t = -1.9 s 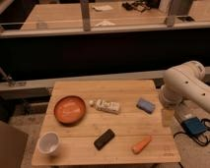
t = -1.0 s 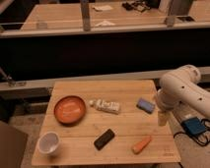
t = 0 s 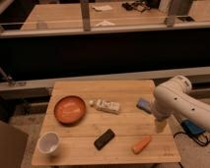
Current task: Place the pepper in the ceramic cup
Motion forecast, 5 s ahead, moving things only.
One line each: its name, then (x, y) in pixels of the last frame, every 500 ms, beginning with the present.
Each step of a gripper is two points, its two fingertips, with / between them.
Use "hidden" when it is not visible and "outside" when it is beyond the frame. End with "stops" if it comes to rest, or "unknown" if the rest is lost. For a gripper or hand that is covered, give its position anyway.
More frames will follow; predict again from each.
robot's right gripper: (159, 131)/(148, 107) (158, 134)/(146, 110) (157, 136)/(144, 113) (156, 139)/(141, 117) (153, 143)/(137, 121) (151, 145)/(135, 124) (149, 148)/(133, 127) (149, 149)/(133, 128) (149, 149)/(133, 128) (148, 150)/(133, 129) (147, 149)/(134, 130)

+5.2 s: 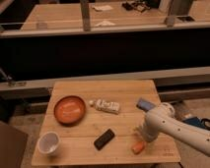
robot's right gripper: (146, 148)/(135, 132) (143, 145)/(137, 135) (139, 136)/(138, 134) (143, 140)/(136, 131) (140, 138)/(136, 132) (140, 135)/(137, 131) (146, 142)/(135, 127) (142, 133)/(137, 128) (144, 138)/(137, 130) (148, 138)/(137, 126) (142, 133)/(137, 127)

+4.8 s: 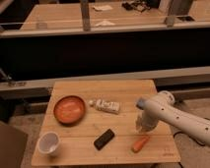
robot's right gripper: (142, 133)/(136, 127) (147, 136)/(136, 125) (148, 135)/(138, 125) (148, 138)/(137, 129) (150, 135)/(139, 125) (150, 138)/(138, 128) (153, 134)/(138, 123) (152, 138)/(137, 127) (157, 140)/(136, 125) (153, 142)/(133, 128) (154, 143)/(134, 129)

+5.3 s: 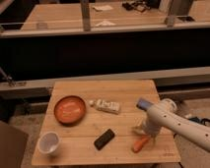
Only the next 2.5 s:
orange carrot-shaped pepper: (140, 144) (140, 144) (139, 142) (140, 140) (137, 135) (132, 132)
robot's right gripper: (154, 144)/(133, 129) (147, 140)/(137, 133) (144, 137)/(142, 136) (144, 132)/(143, 131) (140, 126)/(138, 125) (134, 122)/(133, 121)

